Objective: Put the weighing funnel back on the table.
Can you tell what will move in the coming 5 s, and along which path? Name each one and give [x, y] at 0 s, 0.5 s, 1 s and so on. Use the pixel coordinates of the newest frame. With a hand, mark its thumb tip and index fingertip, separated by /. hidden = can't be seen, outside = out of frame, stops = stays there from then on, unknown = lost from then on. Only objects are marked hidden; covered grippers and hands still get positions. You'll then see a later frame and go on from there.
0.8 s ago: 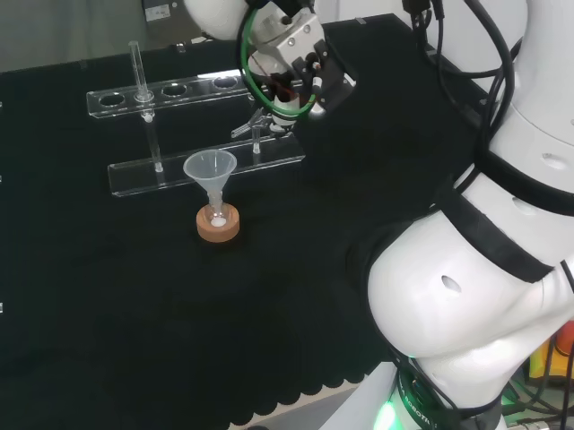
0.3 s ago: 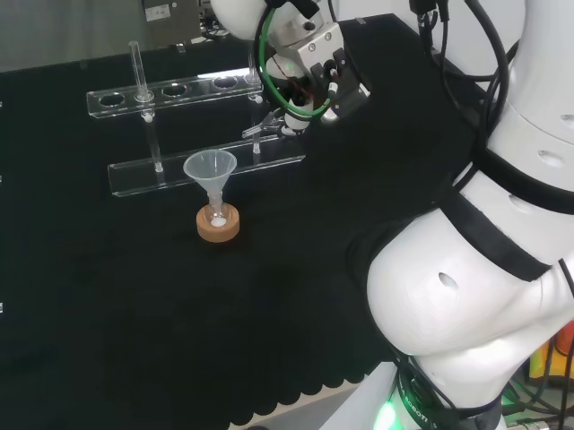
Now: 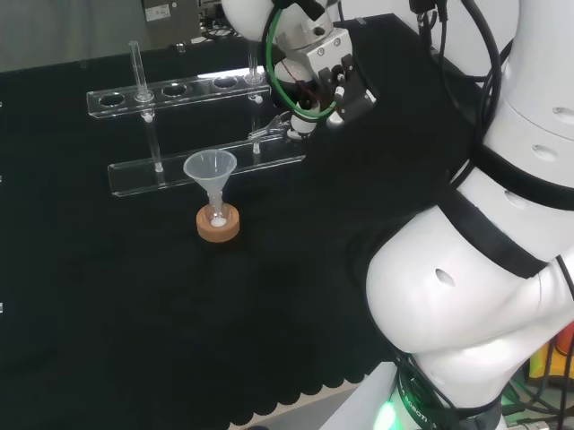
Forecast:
glass weighing funnel: [274, 129] [286, 134] [287, 150] [289, 163] [289, 171] [282, 180] [279, 184] [277, 186] [275, 188] stops
five-fingered robot hand: [292, 139]/[283, 116] [304, 145]/[297, 124] [304, 164]/[298, 141] [305, 177]/[300, 153] [305, 185]/[300, 162] [296, 193]/[291, 171] [293, 197]/[288, 174] [290, 199]/[286, 176] [288, 201]/[284, 179] [286, 203]/[282, 180] [287, 200]/[280, 171]

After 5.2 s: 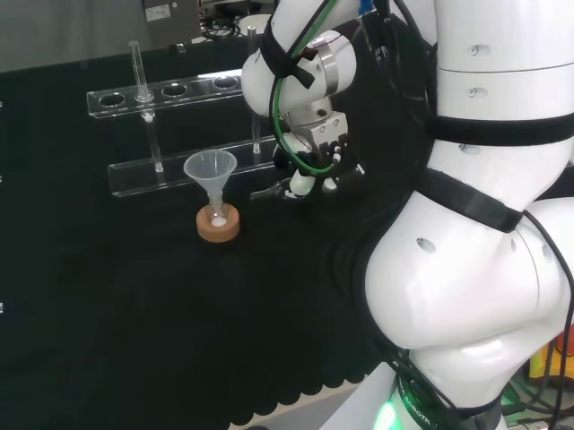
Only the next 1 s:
five-fingered robot hand: [288, 199]/[279, 166] [287, 196]/[273, 159] [286, 183]/[271, 141]

